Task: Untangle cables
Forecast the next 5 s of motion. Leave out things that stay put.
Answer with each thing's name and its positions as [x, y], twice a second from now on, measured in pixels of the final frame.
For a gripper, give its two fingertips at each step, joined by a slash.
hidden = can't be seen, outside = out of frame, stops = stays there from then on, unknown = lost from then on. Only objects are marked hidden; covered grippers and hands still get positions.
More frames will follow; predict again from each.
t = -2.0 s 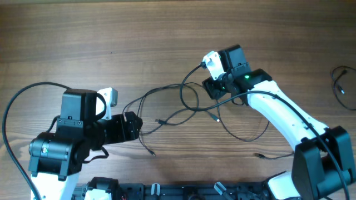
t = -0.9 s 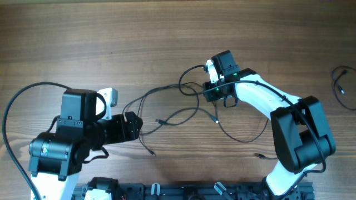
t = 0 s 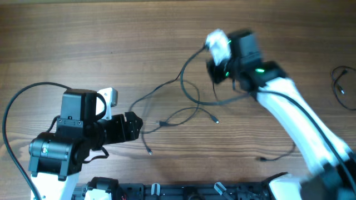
thin black cable: [211, 100] [217, 46] [205, 49] [282, 88] [314, 109] [313, 111] [311, 111] [310, 110] [304, 109] [297, 109] [296, 109]
dark cable with silver plugs: [169, 108] [221, 90] [220, 82] [222, 80] stops
robot's left gripper: [117, 125]/[142, 122] [125, 126]/[148, 124] [128, 127]/[150, 125] [128, 127]/[150, 124] [131, 125]/[153, 121] stops
robot's right gripper: [207, 56]/[207, 56] [228, 19]/[229, 19] outside outside outside [334, 77]/[343, 103] [286, 101]/[291, 120] [288, 108]/[289, 111] [267, 75]/[261, 99] [269, 80]/[274, 100] [280, 93]/[291, 115]

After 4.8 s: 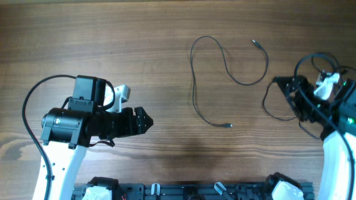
thin black cable: [296, 109] [296, 107] [295, 105] [294, 102] [299, 87] hidden hidden hidden hidden hidden hidden
robot's left gripper: [130, 127]/[153, 122] [130, 126]/[153, 122] [130, 126]/[153, 122] [130, 126]/[153, 122] [130, 128]/[152, 124] [131, 123]/[153, 120] [131, 123]/[153, 119] [124, 124]/[150, 120] stops
robot's right gripper: [278, 79]/[288, 97] [259, 106]/[266, 131] [261, 105]/[265, 129] [305, 90]/[309, 112] [320, 85]/[320, 85] outside [332, 51]/[339, 79] [234, 77]/[257, 68] [223, 80]/[242, 65] [222, 77]/[234, 69] [220, 54]/[221, 53]

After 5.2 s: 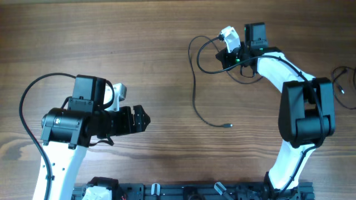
dark cable with silver plugs: [221, 79] [253, 47] hidden [340, 85] [342, 91] stops
robot's left gripper: [123, 125]/[150, 120] [124, 125]/[150, 120] [123, 125]/[150, 120] [123, 129]/[149, 125] [123, 129]/[149, 125] [125, 124]/[148, 121] [116, 132]/[141, 133] [113, 134]/[139, 135] [112, 133]/[140, 134] [112, 132]/[140, 133] [109, 131]/[138, 131]
robot's right gripper: [216, 55]/[217, 55] [318, 1]/[319, 1] outside outside outside [278, 30]/[272, 45] [211, 107]/[234, 105] [275, 149]/[310, 140] [319, 159]/outside outside outside

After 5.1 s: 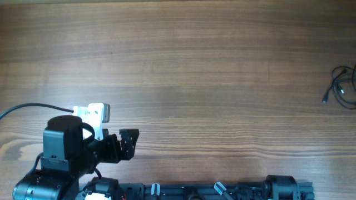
robot's left gripper: [109, 131]/[138, 132] [110, 133]/[138, 133] [109, 130]/[139, 131] [109, 130]/[139, 131] [109, 131]/[139, 132] [109, 130]/[139, 131] [98, 133]/[130, 145] [92, 149]/[123, 165] [106, 97]/[134, 107] [99, 107]/[125, 105] [98, 107]/[125, 105]
robot's right gripper: outside outside [273, 126]/[324, 110] [254, 104]/[288, 94] [255, 104]/[284, 101] stops

